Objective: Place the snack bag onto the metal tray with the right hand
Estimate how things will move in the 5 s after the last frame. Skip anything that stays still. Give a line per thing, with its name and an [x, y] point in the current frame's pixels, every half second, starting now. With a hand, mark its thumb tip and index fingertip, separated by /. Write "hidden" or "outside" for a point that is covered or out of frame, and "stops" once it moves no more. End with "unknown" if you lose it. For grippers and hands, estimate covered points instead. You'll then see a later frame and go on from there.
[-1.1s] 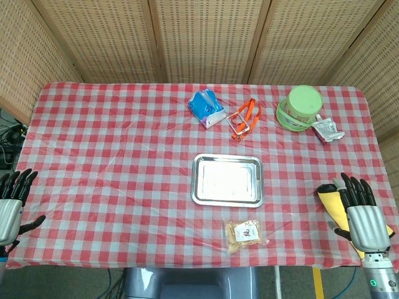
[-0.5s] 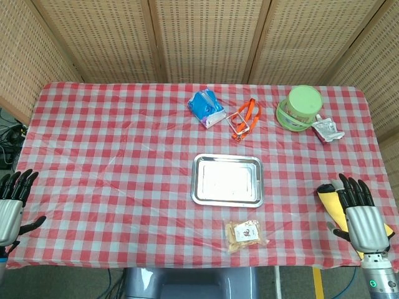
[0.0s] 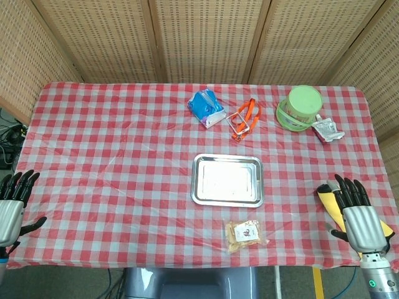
clear snack bag with white label: [245, 235] [245, 235] [245, 235] [243, 235] [241, 236] [241, 236] [243, 242] [244, 219] [233, 197] [220, 181] [224, 175]
left robot hand: [46, 218]/[39, 174] [45, 217]/[38, 173] [44, 216]/[37, 172] [46, 217]/[38, 173] [45, 216]/[38, 172] [45, 216]/[37, 172] [44, 216]/[36, 171] [45, 216]/[37, 171] [48, 216]/[42, 172] [50, 216]/[46, 173] [52, 216]/[48, 173]
right robot hand: [327, 224]/[328, 181] [289, 231]/[276, 193] [263, 241]/[243, 206] [258, 248]/[237, 217] [256, 248]/[234, 220] [253, 247]/[234, 221] [254, 253]/[235, 228] [256, 232]/[241, 204] [246, 208]/[230, 179] [231, 192]/[216, 162] [233, 185]/[219, 152]

